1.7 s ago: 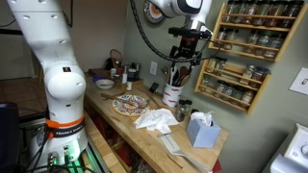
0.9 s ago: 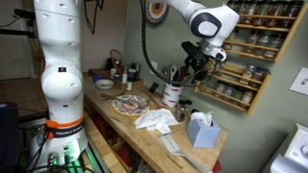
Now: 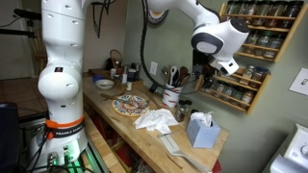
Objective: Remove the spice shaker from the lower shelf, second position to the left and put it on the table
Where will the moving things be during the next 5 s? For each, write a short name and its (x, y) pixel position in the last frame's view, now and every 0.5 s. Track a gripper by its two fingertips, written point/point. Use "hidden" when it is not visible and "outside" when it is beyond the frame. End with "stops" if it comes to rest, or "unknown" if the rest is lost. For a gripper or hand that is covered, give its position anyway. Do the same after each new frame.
gripper: (203, 88)/(202, 75) (203, 87)/(202, 74) (202, 89)/(204, 77) (207, 93)/(211, 80) (209, 91)/(215, 79) (211, 92)/(217, 80) (212, 93)/(218, 81) (213, 93)/(220, 80) (214, 93)/(220, 81) (214, 94)/(220, 82) (215, 96)/(220, 82)

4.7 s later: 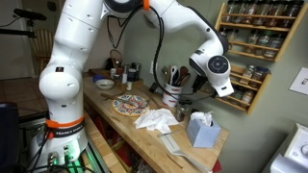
gripper: (215, 95)/(220, 82) (216, 96)/(220, 83) (214, 102)/(218, 88) (215, 101)/(218, 87) (221, 91)/(218, 77) (226, 88)/(216, 77) (226, 88)/(216, 76) (225, 85)/(212, 76) (223, 87)/(210, 79) (224, 88)/(210, 81) (225, 88)/(211, 82)

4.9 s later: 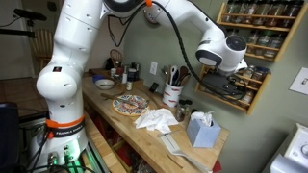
glass spice shaker with dark lid: (220, 89) (220, 89) (220, 89) hidden hidden hidden (217, 71) (191, 59) (170, 52) (163, 49) (163, 55)
gripper: (225, 88)/(210, 81) (222, 89)/(211, 83) (221, 88)/(213, 84) (223, 87)/(215, 83) (227, 85)/(219, 80) (226, 79)/(217, 74) (212, 70)/(203, 66) (192, 58)/(183, 54) (176, 48)/(168, 45) (168, 47)/(160, 44) (170, 53)/(162, 51)

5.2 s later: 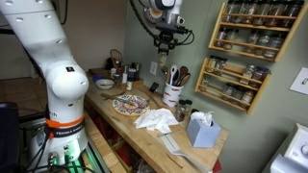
glass spice shaker with dark lid: (163, 59) (155, 61) (149, 67) (144, 72) (142, 74) (141, 76) (139, 78) (137, 81) (135, 85) (136, 85) (136, 87)
gripper: (167, 55)/(159, 54) (158, 58)/(151, 57) (153, 63)/(146, 62) (148, 71)/(142, 70) (148, 72)/(142, 70) (145, 74)/(139, 72) (142, 76)/(137, 74) (140, 79)/(136, 76) (139, 83)/(135, 80) (139, 83)/(135, 81) (139, 86)/(135, 83)

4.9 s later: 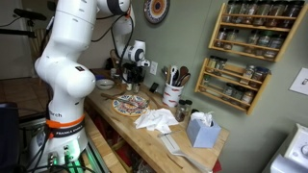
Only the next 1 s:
gripper: (139, 85)/(135, 83) (144, 84)/(138, 80) (150, 78)/(141, 74)

